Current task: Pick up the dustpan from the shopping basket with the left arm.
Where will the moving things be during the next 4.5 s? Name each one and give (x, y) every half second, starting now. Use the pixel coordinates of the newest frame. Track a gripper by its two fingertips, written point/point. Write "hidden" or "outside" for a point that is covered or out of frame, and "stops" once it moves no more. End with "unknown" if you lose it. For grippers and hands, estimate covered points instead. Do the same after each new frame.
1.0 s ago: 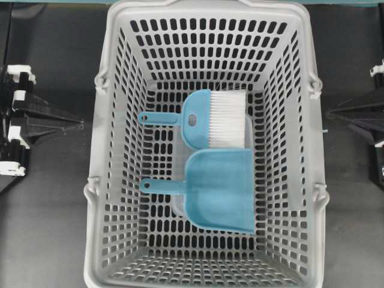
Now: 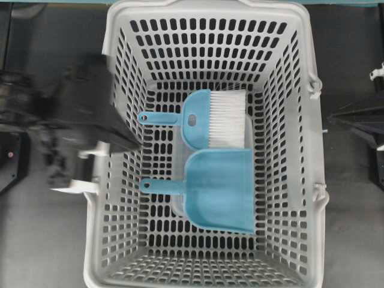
blue dustpan: (209, 190) (209, 190) (209, 190) (210, 189) (213, 180) (220, 137) (219, 137) (217, 141) (216, 144) (215, 146)
robot's left gripper: (155, 143)/(154, 148) (193, 157)/(191, 178) (196, 164)/(191, 208) (185, 176)/(183, 205) (189, 177)/(188, 194) (182, 137)/(182, 157) (180, 136)/(180, 156) (178, 137)/(178, 157) (181, 139)/(180, 159) (183, 141)/(182, 161)
robot's right gripper: (346, 124)/(345, 114) (347, 127)/(346, 118) (346, 129)/(345, 120) (345, 131)/(344, 121) (345, 133)/(343, 124) (347, 132)/(346, 123) stops

